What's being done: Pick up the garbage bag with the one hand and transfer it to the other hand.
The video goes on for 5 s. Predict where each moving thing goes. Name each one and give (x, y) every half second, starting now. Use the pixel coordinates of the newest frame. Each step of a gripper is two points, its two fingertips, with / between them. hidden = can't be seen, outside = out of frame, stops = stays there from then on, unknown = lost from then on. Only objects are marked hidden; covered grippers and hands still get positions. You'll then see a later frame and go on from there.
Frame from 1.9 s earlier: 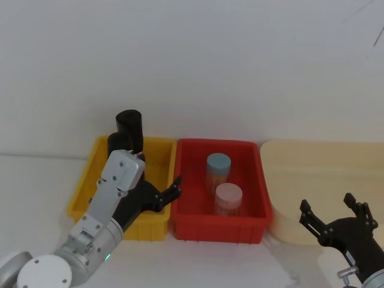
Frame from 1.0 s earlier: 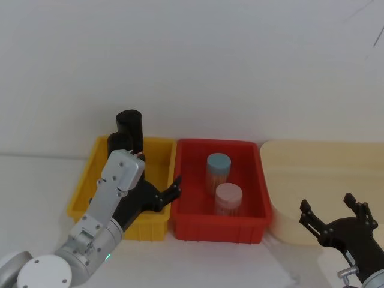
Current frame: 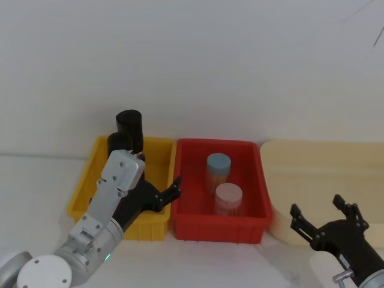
pink-lidded toothpick jar: (227, 205) (227, 205) (227, 205) (227, 205) (227, 205) (228, 204) (229, 204) (234, 194) (259, 159) (298, 144) (317, 150)
robot's right gripper: (292, 208)/(332, 197) (251, 207)/(289, 189) (226, 208)/(261, 187) (216, 201)/(249, 181) (210, 201)/(243, 182) (208, 200)/(240, 182) (213, 196)/(235, 184) (218, 186)/(239, 175) (247, 137)/(271, 127) (293, 113)/(320, 106) (296, 151)/(321, 144)

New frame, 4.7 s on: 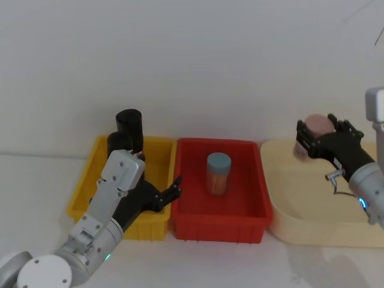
pink-lidded toothpick jar: (313, 137) (320, 159) (327, 181) (334, 202) (338, 203) stops
robot's left gripper: (146, 153)/(181, 175) (146, 153)/(181, 175) (146, 153)/(181, 175) (146, 153)/(181, 175) (147, 153)/(182, 175) (141, 154)/(177, 176) (111, 157)/(151, 174) (90, 153)/(130, 166) (88, 144)/(126, 156) (104, 143)/(138, 154) (118, 145)/(146, 155)
robot's right gripper: (300, 124)/(326, 117) (291, 164)/(321, 155) (286, 178)/(321, 167) (290, 175)/(326, 164) (295, 171)/(332, 161) (297, 169)/(334, 160) stops

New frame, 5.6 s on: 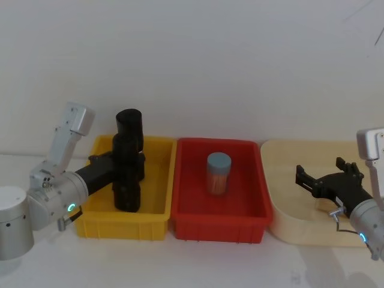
black garbage bag roll: (126, 172) (131, 157) (151, 127) (176, 124) (201, 122) (213, 121) stops
robot's left gripper: (128, 148)/(142, 153) (134, 131)/(147, 135) (154, 100)/(166, 105) (189, 96)/(200, 101) (213, 95)/(224, 100) (221, 95)/(231, 100) stops
robot's right gripper: (298, 169)/(335, 160) (298, 169)/(335, 160) (298, 169)/(335, 160) (298, 169)/(335, 160) (298, 169)/(335, 160) (284, 166)/(320, 155) (249, 160)/(284, 145) (219, 151)/(252, 134) (201, 146)/(231, 129) (188, 139)/(218, 124) (187, 134)/(210, 122)

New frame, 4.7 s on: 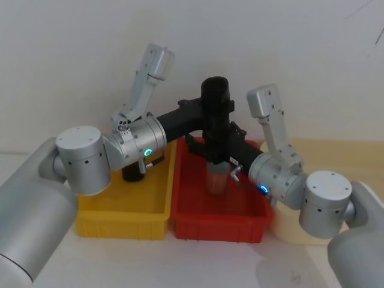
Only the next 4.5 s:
black garbage bag roll: (216, 121) (213, 120) (218, 118) (240, 117) (280, 120) (298, 135) (310, 153) (320, 164) (322, 166) (318, 166)
robot's left gripper: (224, 95)/(234, 100) (224, 95)/(234, 100) (222, 94)/(238, 102) (216, 91)/(244, 105) stops
robot's right gripper: (186, 137)/(215, 122) (189, 132)/(206, 123) (190, 131)/(207, 122) (213, 127)/(231, 119) (257, 129)/(276, 123) (292, 145)/(315, 139) (299, 155)/(334, 145) (304, 158)/(340, 148) (316, 167)/(353, 158) (320, 170)/(358, 162)

